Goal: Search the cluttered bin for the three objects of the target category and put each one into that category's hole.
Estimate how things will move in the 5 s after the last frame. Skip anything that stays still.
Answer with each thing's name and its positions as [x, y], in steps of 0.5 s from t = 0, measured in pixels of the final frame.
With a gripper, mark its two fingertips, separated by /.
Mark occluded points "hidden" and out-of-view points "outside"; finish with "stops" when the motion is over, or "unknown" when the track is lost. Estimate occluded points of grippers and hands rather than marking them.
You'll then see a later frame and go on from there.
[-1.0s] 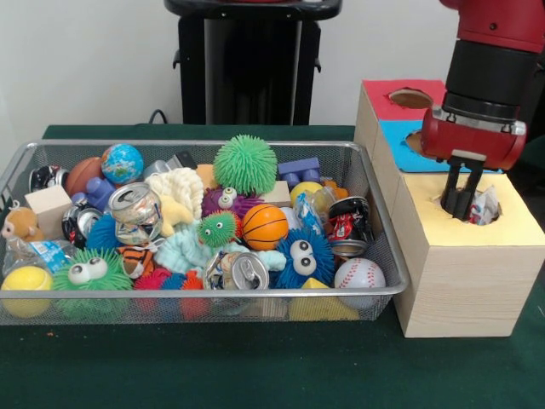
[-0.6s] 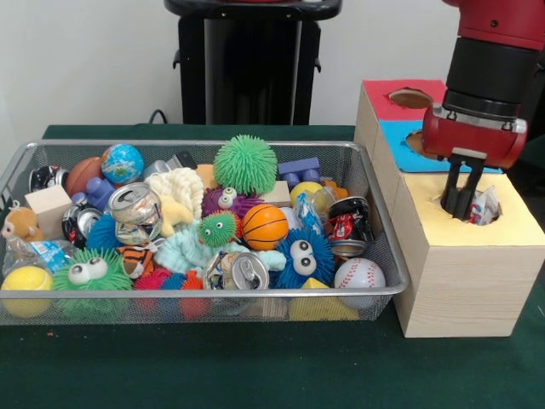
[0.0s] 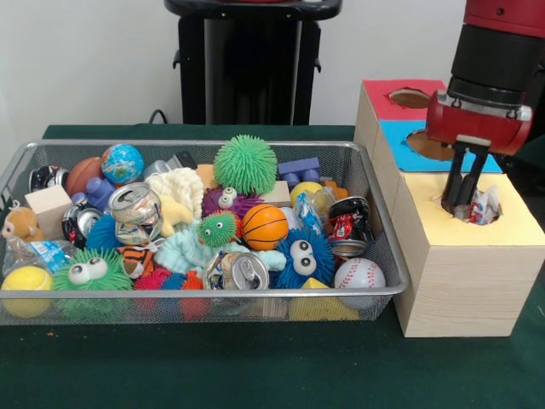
crumpled plastic wrapper: [477, 207] [477, 206] [477, 205] [477, 206] [477, 207] [477, 209] [479, 210] [481, 214] [479, 218] hidden hidden
gripper: [452, 203]/[452, 203] [457, 185]/[457, 185] [464, 181]/[464, 181] [468, 184]/[468, 184] [468, 189]/[468, 189] [460, 199]/[460, 199] [466, 204]/[466, 204] [467, 219]/[467, 219] [465, 239]/[465, 239] [467, 245]/[467, 245] [467, 245]/[467, 245]

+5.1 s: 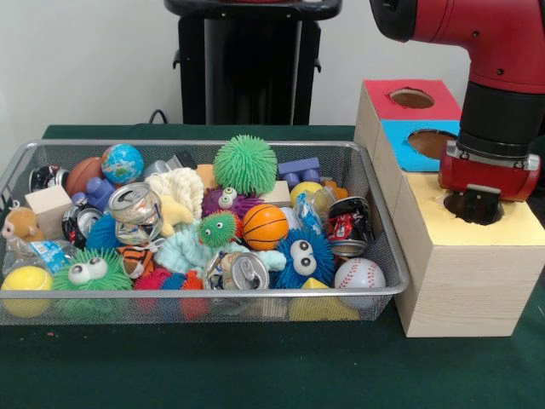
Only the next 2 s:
gripper: [467, 245]/[467, 245] [466, 238]/[466, 238] [477, 218]/[477, 218] [493, 193]/[493, 193] [493, 177]/[493, 177]

